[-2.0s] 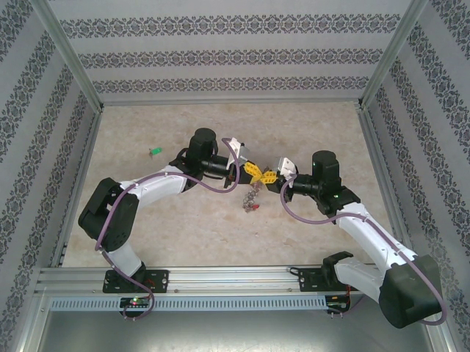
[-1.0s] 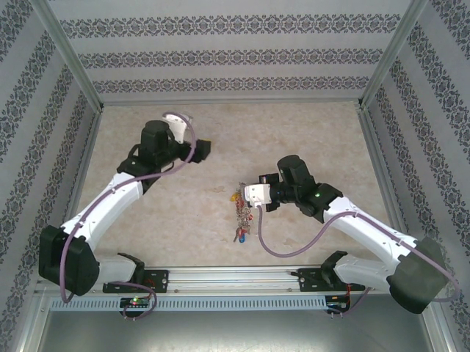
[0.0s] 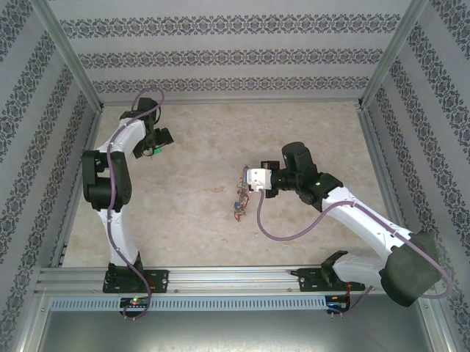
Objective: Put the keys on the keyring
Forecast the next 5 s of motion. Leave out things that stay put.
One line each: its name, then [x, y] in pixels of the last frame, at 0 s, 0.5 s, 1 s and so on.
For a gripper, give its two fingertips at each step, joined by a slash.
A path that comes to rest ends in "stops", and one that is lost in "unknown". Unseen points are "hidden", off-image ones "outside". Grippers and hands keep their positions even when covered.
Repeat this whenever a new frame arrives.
robot's left gripper: [144, 153]/[166, 144] [148, 153]/[159, 149] [149, 151]/[155, 149] stops

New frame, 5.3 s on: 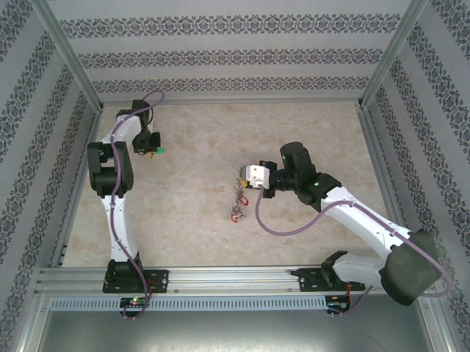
metal keyring with tagged keys: [240, 192] [239, 194] [238, 196] [237, 201] [238, 203] [240, 203] [241, 204] [241, 204] [243, 205] [244, 206] [247, 204]
key with green tag: [159, 151] [172, 142] [195, 149] [226, 171] [240, 178] [243, 180] [242, 182] [242, 182] [242, 184] [244, 185] [246, 179]
robot's left gripper: [152, 152]/[152, 152] [156, 149]/[156, 149] [197, 144]/[197, 144] [228, 167]/[228, 167] [240, 179]/[240, 179] [240, 182]/[240, 182] stops
robot's right gripper: [241, 180]/[242, 180] [240, 182]/[240, 181] [240, 183]/[240, 183] [238, 191]/[238, 190] [241, 192]/[240, 191] [243, 189]/[243, 189] [244, 190]/[244, 189] [244, 190]/[244, 190] [246, 190]/[246, 190] [246, 190]/[246, 190] [248, 186]/[248, 186]

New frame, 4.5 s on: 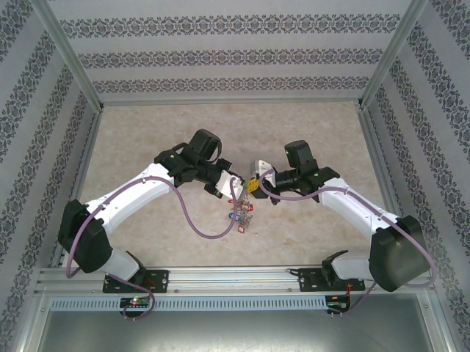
metal keyring with tagged keys: [244, 206] [247, 204] [245, 199] [247, 199] [248, 199] [246, 195] [244, 191] [243, 189] [245, 190] [239, 192] [237, 193]
robot's left gripper: [242, 187]/[242, 187] [241, 185]/[241, 185] [241, 187]/[241, 187] [244, 186]/[244, 186] [247, 182]/[247, 182] [244, 176]/[244, 182] [241, 169]/[242, 176] [245, 171]/[245, 175] [241, 175]/[241, 175] [235, 176]/[235, 176] [235, 178]/[235, 178]
robot's right gripper: [246, 190]/[246, 190] [249, 186]/[249, 186] [249, 189]/[249, 188] [251, 186]/[251, 185] [253, 182]/[253, 181] [252, 177]/[252, 176] [251, 177]/[251, 177] [248, 174]/[248, 174] [247, 180]/[247, 176] [245, 184]/[246, 177] [238, 181]/[238, 178]

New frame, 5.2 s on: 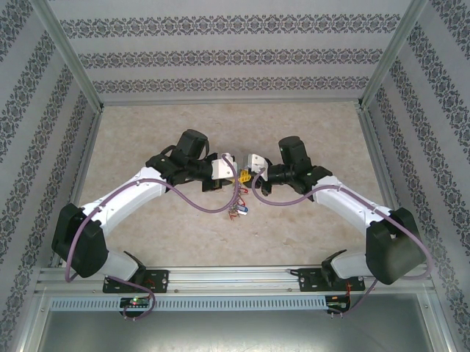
metal keyring with tagged keys: [237, 193] [238, 187] [234, 186] [231, 185] [234, 182] [235, 189] [231, 192] [230, 193] [234, 186] [237, 177] [234, 179]
robot's left gripper: [235, 178]/[235, 178] [226, 163]/[226, 166] [229, 159]/[230, 165] [231, 162]/[232, 170] [232, 166]/[232, 168] [231, 173]/[231, 173] [229, 179]/[229, 179] [230, 181]/[230, 181] [229, 174]/[229, 177] [232, 162]/[232, 167] [229, 154]/[231, 164]
robot's right gripper: [238, 180]/[238, 179] [240, 170]/[240, 169] [239, 167]/[239, 167] [237, 170]/[237, 169] [236, 164]/[236, 164] [237, 177]/[238, 171] [234, 186]/[234, 179] [232, 181]/[232, 177] [234, 174]/[234, 173] [239, 158]/[239, 157] [238, 161]/[238, 160]

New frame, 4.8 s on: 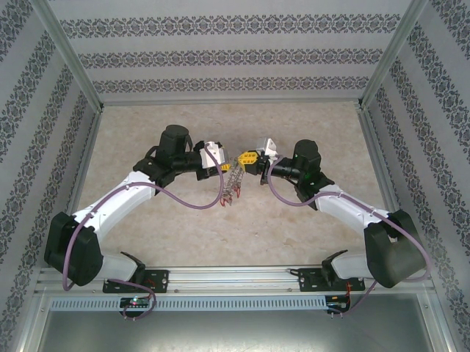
metal keyring with tagged keys: [234, 180] [234, 178] [234, 173] [237, 168] [234, 171] [228, 175] [236, 177] [228, 176] [227, 177] stops
key with green tag: [234, 165] [234, 166] [234, 161] [234, 157] [230, 158] [225, 160] [228, 162] [228, 158] hidden hidden hidden
robot's left gripper: [228, 155]/[230, 165] [232, 158]/[232, 160] [232, 158]/[232, 158] [235, 154]/[236, 160] [226, 148]/[228, 156] [221, 150]/[223, 158] [225, 149]/[227, 157] [229, 157]/[230, 162] [230, 157]/[231, 161] [229, 163]/[229, 163] [226, 167]/[226, 167]
robot's right gripper: [238, 160]/[238, 159] [238, 162]/[238, 162] [238, 155]/[239, 154] [235, 150]/[235, 149] [233, 151]/[234, 150] [232, 155]/[232, 154] [231, 157]/[232, 156] [231, 155]/[231, 155] [230, 156]/[231, 155] [231, 162]/[231, 159] [234, 170]/[236, 161]

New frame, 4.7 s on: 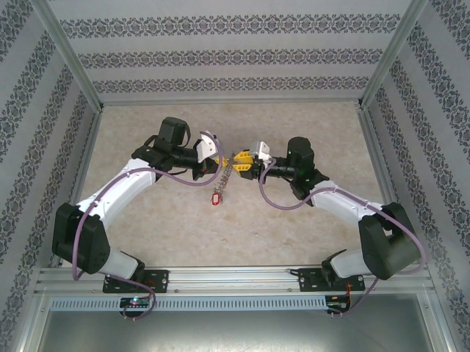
robot's left gripper: [226, 165]/[226, 165] [226, 169]/[226, 169] [226, 170]/[226, 170] [225, 166]/[225, 168] [227, 162]/[227, 162] [219, 169]/[219, 169] [218, 171]/[218, 171] [219, 173]/[219, 173] [217, 165]/[218, 171] [221, 156]/[223, 164] [223, 158]/[223, 158]
robot's right gripper: [233, 166]/[235, 159] [233, 169]/[235, 160] [228, 170]/[228, 166] [226, 165]/[226, 164] [229, 160]/[229, 158] [231, 176]/[232, 167] [226, 176]/[226, 168] [222, 173]/[222, 172] [224, 160]/[224, 160] [226, 155]/[226, 155] [226, 154]/[226, 154]

